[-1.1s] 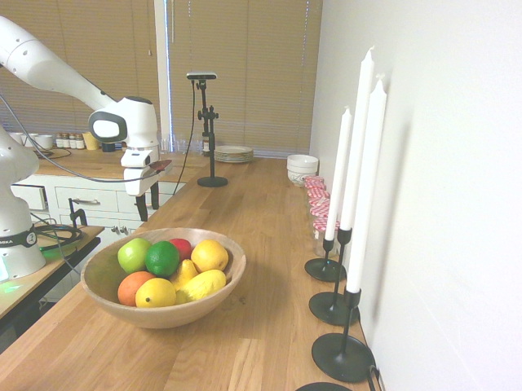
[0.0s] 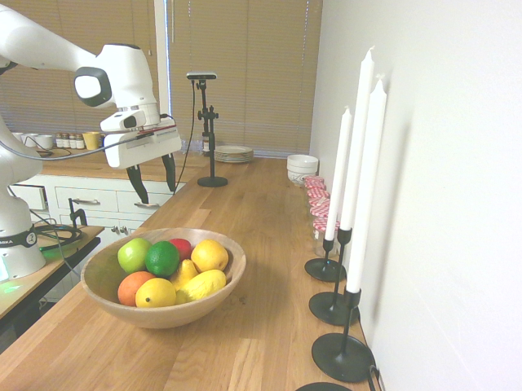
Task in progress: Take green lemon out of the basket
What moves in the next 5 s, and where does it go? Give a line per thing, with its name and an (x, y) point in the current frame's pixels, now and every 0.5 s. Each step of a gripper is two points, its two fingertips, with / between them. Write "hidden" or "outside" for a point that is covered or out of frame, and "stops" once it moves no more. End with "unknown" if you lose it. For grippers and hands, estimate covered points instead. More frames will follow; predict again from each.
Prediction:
green lemon: (162, 259) (162, 259) (163, 261) (164, 263) (164, 263) (165, 264) (172, 255) (189, 233) (207, 212) (215, 208) (216, 215)
yellow lemon: (156, 296) (156, 296) (159, 295) (162, 295) (165, 294) stops
robot gripper: (146, 204)/(173, 191) (126, 221)/(166, 208) (120, 247)/(163, 232) (122, 264)/(163, 248) (132, 268)/(168, 252) (142, 271)/(173, 256) (157, 264)/(181, 250) (178, 240)/(195, 228) (199, 217)/(208, 207) (209, 213)/(214, 203) (210, 219)/(215, 209)

